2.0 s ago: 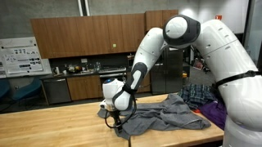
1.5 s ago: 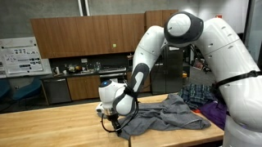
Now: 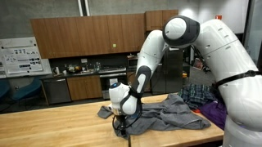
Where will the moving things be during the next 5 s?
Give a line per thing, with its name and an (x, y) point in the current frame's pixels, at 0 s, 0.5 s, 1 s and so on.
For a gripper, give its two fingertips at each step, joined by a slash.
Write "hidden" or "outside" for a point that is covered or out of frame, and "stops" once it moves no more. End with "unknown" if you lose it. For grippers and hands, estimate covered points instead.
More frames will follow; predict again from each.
grey garment: (158, 116) (157, 116) (157, 116) (156, 117) (156, 117) (155, 117) (154, 116) (149, 116) stops
gripper: (125, 126)/(125, 136) (123, 125)/(122, 136) (119, 124)/(118, 133) (112, 121)/(111, 131) (109, 124)/(107, 133) (108, 127)/(108, 130) (106, 121)/(106, 121) (96, 107)/(96, 107) (94, 102)/(94, 103) (96, 102)/(97, 107) (97, 103)/(98, 112)

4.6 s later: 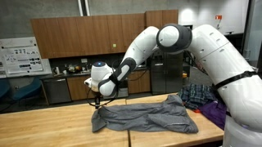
gripper: (96, 101)/(97, 108) (98, 104)/(99, 113) (105, 108)/(107, 117) (117, 110)/(118, 119) (130, 115)/(128, 124) (142, 109)/(137, 116) (144, 104)/(138, 111) (144, 104)/(138, 111) (145, 103)/(139, 110) (155, 103)/(148, 109) (165, 104)/(157, 109)

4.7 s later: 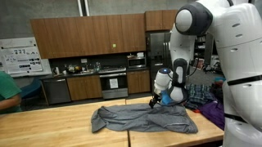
gripper: (158, 102)/(152, 108) (166, 105)/(158, 109) (166, 104)/(158, 109) (166, 104)/(158, 109) (166, 104)/(158, 109) (166, 102)/(158, 107) (171, 97)/(163, 100) (177, 93)/(167, 93) (180, 90)/(170, 88) (172, 92)/(163, 91) (170, 96)/(161, 97)

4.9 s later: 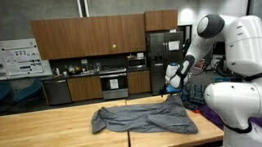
gripper: (171, 96)/(162, 97) (168, 100)/(160, 102) (168, 100)/(160, 101) (168, 95)/(160, 96) (179, 97)/(170, 100) (182, 97)/(173, 100) (175, 93)/(166, 93) (175, 91)/(166, 91) (175, 93)/(166, 94) (176, 98)/(167, 98) (175, 99)/(166, 99)

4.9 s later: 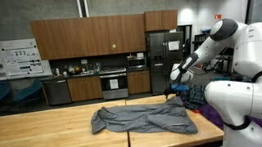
grey garment: (147, 117) (147, 117) (147, 117) (147, 117) (147, 116) (147, 113) (149, 110) (153, 108) stops
gripper: (175, 99)/(167, 99) (173, 101)/(164, 101) (171, 101)/(166, 102) (170, 100)/(168, 100) (170, 94)/(169, 94) (175, 85)/(174, 85) (182, 81)/(180, 80) (192, 79)/(191, 79) (198, 78)/(193, 78) (192, 83)/(182, 83) (182, 92)/(171, 94)

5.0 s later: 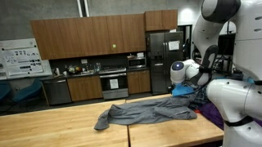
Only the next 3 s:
gripper: (182, 92)/(171, 94) (179, 95)/(169, 98) (186, 104)/(176, 106) (192, 108)/(181, 108) (198, 113)/(186, 113) (195, 115)/(188, 115) (192, 112)/(190, 112)

